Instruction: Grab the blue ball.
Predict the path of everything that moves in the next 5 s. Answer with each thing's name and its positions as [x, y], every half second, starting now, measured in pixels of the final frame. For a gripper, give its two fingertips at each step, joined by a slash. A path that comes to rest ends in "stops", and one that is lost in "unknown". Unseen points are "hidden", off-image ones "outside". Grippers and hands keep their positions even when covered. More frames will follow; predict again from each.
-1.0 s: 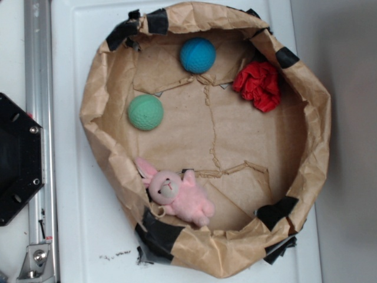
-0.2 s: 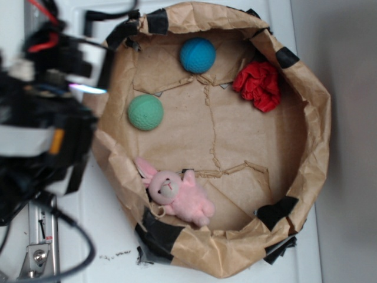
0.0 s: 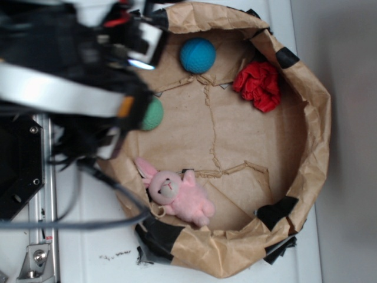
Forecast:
green ball: [145, 112] [145, 112] [145, 112] [146, 105] [155, 96] [156, 102] [143, 120] [143, 118] [148, 109] [147, 115] [148, 115]
robot's right gripper: [147, 46]/[122, 116] [210, 48]/[181, 101] [217, 62]/[182, 105] [213, 52]/[174, 84] [216, 35]/[180, 63] [205, 45]/[185, 64] [217, 72]/[206, 86] [219, 79]/[205, 103] [218, 49]/[179, 92] [207, 39]/[167, 78] [205, 33]/[164, 68]

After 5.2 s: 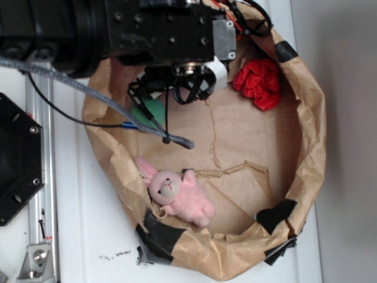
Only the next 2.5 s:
green ball: [148, 115] [153, 111] [162, 105] [158, 111] [145, 124] hidden
robot's right gripper: [205, 31]/[165, 65] [220, 32]/[180, 63] [222, 29]/[189, 55] [211, 38]/[190, 57] [217, 78]/[196, 99] [227, 85]/[210, 114]

